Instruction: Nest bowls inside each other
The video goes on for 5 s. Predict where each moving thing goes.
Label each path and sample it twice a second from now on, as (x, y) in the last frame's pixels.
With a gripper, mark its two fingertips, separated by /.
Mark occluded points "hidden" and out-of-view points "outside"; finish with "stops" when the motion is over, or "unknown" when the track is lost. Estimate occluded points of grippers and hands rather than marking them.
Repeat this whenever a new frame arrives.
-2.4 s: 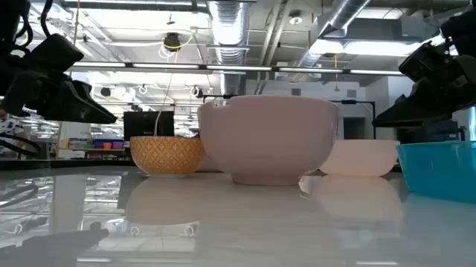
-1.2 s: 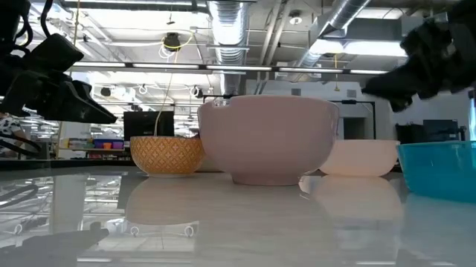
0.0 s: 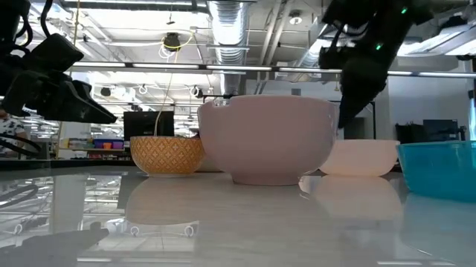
pale peach plastic bowl: (356, 157) (355, 153) (337, 118) (283, 47) (265, 67) (267, 85) (270, 94) (269, 97) (269, 97) (269, 109) hidden
right gripper: (340, 128)/(338, 126) (338, 158)/(335, 154) (321, 118)/(320, 115) (270, 39)/(272, 37) (255, 69)/(258, 66) (260, 87)/(263, 83) (268, 75)/(265, 74) (269, 38)/(262, 35) (270, 36)/(266, 32) (276, 71)/(271, 67) (277, 40)/(272, 35)

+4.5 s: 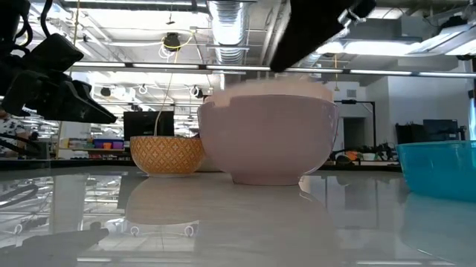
pale peach plastic bowl: (269, 109) hidden hidden hidden (268, 123) stops
gray plastic bowl: (222, 154) (222, 154) (222, 154) (222, 154) (222, 154) (222, 154) (222, 154) (222, 154) (221, 153) (218, 127) (227, 63)
right gripper: (276, 71)/(271, 67) (277, 40)/(272, 35) (295, 76)/(292, 72) (283, 76)/(280, 73) (270, 76)/(269, 73) (237, 96)/(241, 95) (220, 131)/(228, 131) (222, 152)/(227, 149) (222, 152)/(224, 149) (223, 127)/(225, 124) (232, 48)/(235, 47)

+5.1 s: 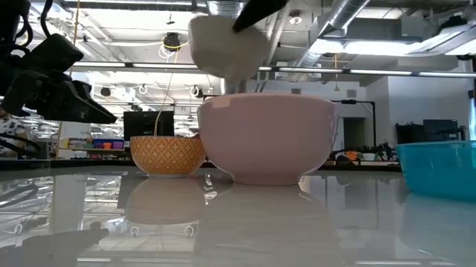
pale peach plastic bowl: (268, 123) (268, 123) (268, 120) (268, 117) (268, 113) stops
gray plastic bowl: (229, 48) (283, 37) (278, 54) (274, 71) (269, 88) (269, 94) (268, 99) (268, 104) stops
right gripper: (234, 30)/(237, 30) (308, 13)/(308, 16) (304, 34)/(305, 35) (300, 55)/(301, 54) (297, 76)/(298, 73) (293, 68)/(293, 64) (289, 59)/(288, 54) (289, 59)/(287, 55) (293, 72)/(294, 72) (300, 70)/(299, 68) (371, 67)/(367, 62)

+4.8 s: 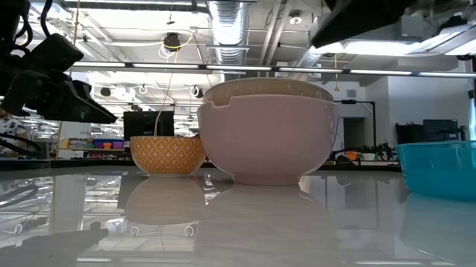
turquoise plastic bowl: (448, 171) (448, 171) (453, 168) (458, 166) (415, 140) (340, 98) (264, 56) (265, 84) (268, 91) hidden hidden
right gripper: (315, 46)/(312, 42) (455, 99)/(451, 92) (464, 125)/(461, 119) (473, 151)/(472, 147) (427, 140)/(428, 136) (346, 104)/(347, 100) (265, 68)/(266, 63) (272, 100)/(269, 96) (273, 103)/(267, 99) (273, 105)/(258, 101) (239, 110)/(233, 110)

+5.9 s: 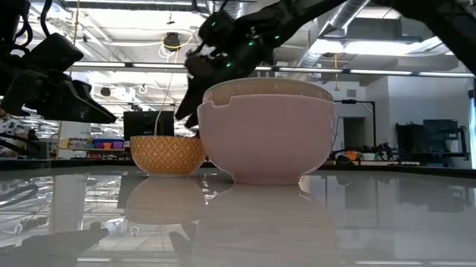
orange patterned bowl: (167, 156) (167, 156) (168, 156) (173, 143) (194, 76) (281, 4) (273, 39) (267, 67) hidden hidden hidden
right gripper: (177, 119)/(187, 127) (175, 136)/(187, 141) (175, 150)/(187, 153) (182, 140)/(187, 142) (203, 82)/(207, 85) (289, 30)/(295, 38) (282, 59)/(288, 66) (276, 86)/(283, 91) (274, 98)/(286, 103) (273, 110)/(288, 115) (246, 99)/(276, 103)

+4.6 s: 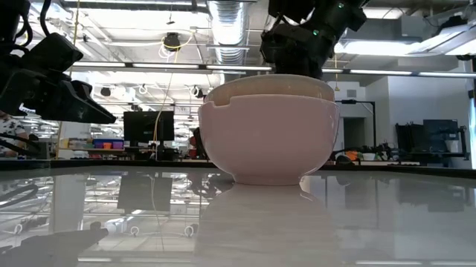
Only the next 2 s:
right gripper: (272, 113)/(289, 117) (238, 99)/(267, 103) (222, 100)/(242, 104) (256, 84)/(269, 85) (323, 30)/(327, 28)

